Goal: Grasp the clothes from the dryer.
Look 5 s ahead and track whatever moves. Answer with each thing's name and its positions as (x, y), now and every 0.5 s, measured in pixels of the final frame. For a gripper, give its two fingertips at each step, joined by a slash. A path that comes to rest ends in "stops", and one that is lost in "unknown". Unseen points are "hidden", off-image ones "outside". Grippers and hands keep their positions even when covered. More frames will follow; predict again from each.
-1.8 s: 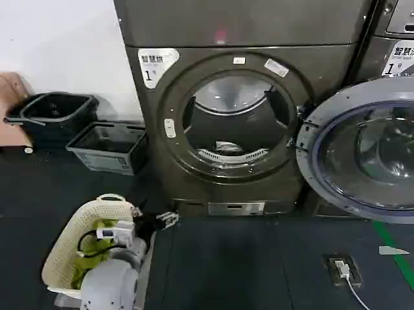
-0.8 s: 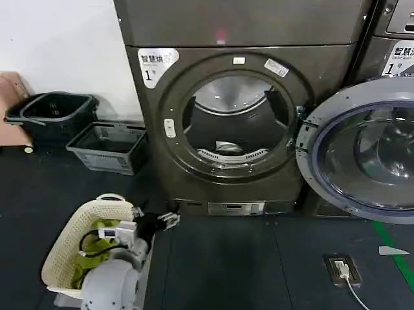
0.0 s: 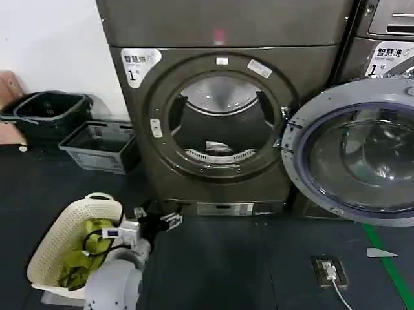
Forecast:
black and grey garment: (218, 149) (205, 149) (195, 149) (187, 149) (184, 149) (182, 150) (181, 154) (181, 160) (180, 167) (179, 175) (178, 185)

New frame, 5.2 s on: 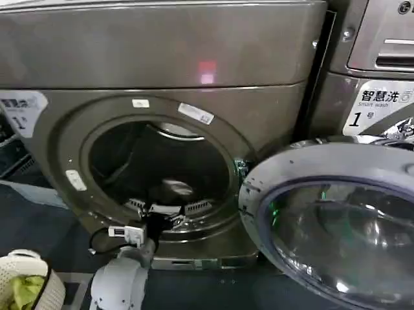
black and grey garment: (177, 189) (173, 201) (171, 214) (173, 212) (173, 212) (173, 212) (173, 212) (173, 212) (175, 211) (179, 205) (171, 194)
robot's left gripper: (160, 204)/(184, 207) (160, 204)/(183, 208) (155, 201)/(179, 206) (153, 196)/(171, 210) (180, 181)/(183, 203) (189, 182)/(187, 203) (188, 195)/(185, 216) (184, 209)/(180, 230) (178, 222)/(178, 222) (188, 209)/(188, 209) (189, 153)/(189, 153)

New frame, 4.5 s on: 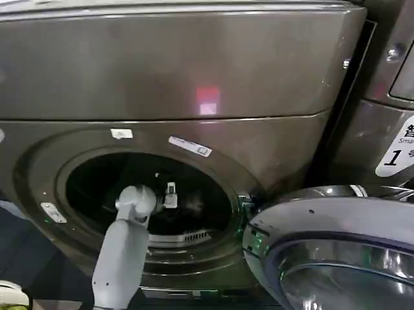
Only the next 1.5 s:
black and grey garment: (179, 205) (171, 194) (163, 183) (160, 182)
robot's left gripper: (188, 209)/(188, 209) (189, 153)/(189, 153) (168, 140)/(168, 140) (160, 153)/(160, 153)

